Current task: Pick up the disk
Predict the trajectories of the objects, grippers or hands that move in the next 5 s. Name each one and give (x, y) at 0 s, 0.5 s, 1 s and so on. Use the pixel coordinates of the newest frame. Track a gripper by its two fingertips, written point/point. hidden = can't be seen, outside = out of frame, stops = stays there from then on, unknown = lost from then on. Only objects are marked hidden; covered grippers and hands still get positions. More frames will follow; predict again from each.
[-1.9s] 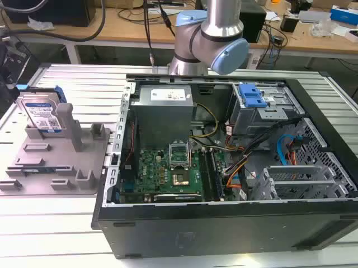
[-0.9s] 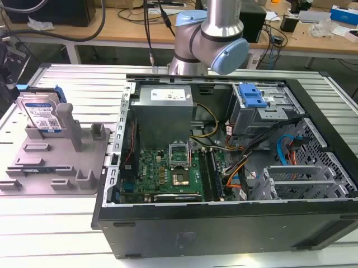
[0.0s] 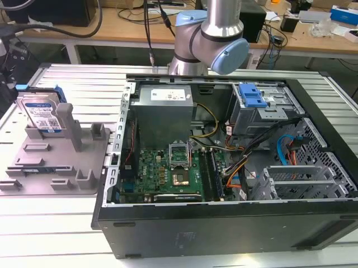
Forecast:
black two-finger gripper: (17, 99)/(9, 88) (21, 98)/(8, 89) (25, 97)/(6, 90) (25, 96)/(4, 91) (25, 96)/(2, 93) (25, 95)/(1, 95) (24, 95)/(1, 96) (23, 95)/(1, 98) (23, 94)/(1, 100) stops

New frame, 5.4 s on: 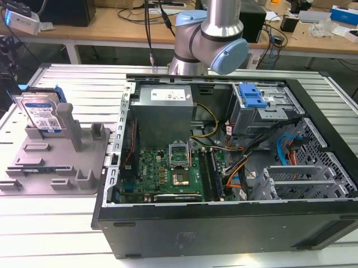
black two-finger gripper: (21, 93)/(3, 103) (22, 92)/(7, 102) (22, 90)/(10, 102) (23, 89)/(14, 102) (23, 85)/(15, 98) (21, 82)/(14, 93) (19, 79)/(11, 90) (19, 78)/(12, 89) (19, 79)/(13, 89) (20, 80)/(14, 90) (22, 81)/(16, 91)

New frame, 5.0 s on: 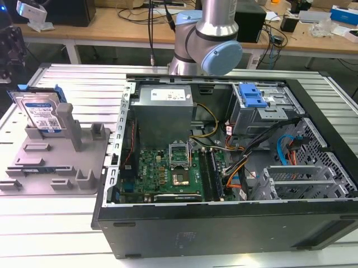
black two-finger gripper: (22, 81)/(16, 91) (23, 83)/(18, 93) (25, 86)/(20, 96) (26, 88)/(21, 98) (27, 89)/(21, 99) (28, 90)/(22, 100) (29, 92)/(22, 102) (29, 92)/(23, 102) stops

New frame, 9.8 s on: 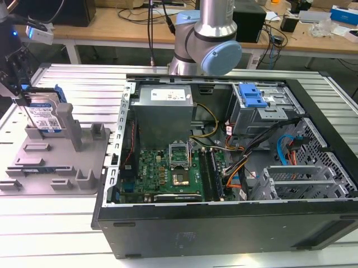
hard disk in blue caddy: (42, 113) (43, 113) (43, 112) (43, 112) (42, 111) (42, 110) (41, 109) (38, 99) (34, 90) (30, 81) (24, 67)
black two-finger gripper: (30, 98)/(27, 106) (29, 99)/(27, 105) (29, 100)/(27, 105) (28, 99)/(27, 104) (28, 98)/(26, 103) (27, 97)/(25, 102) (26, 96)/(25, 101) (21, 85)/(19, 90) (15, 74)/(13, 79) (10, 63)/(8, 69) (6, 55)/(3, 60)

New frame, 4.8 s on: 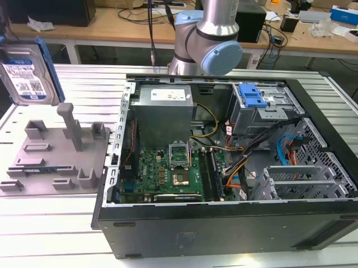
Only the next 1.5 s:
hard disk in blue caddy: (27, 73) (20, 59) (14, 44) (10, 35)

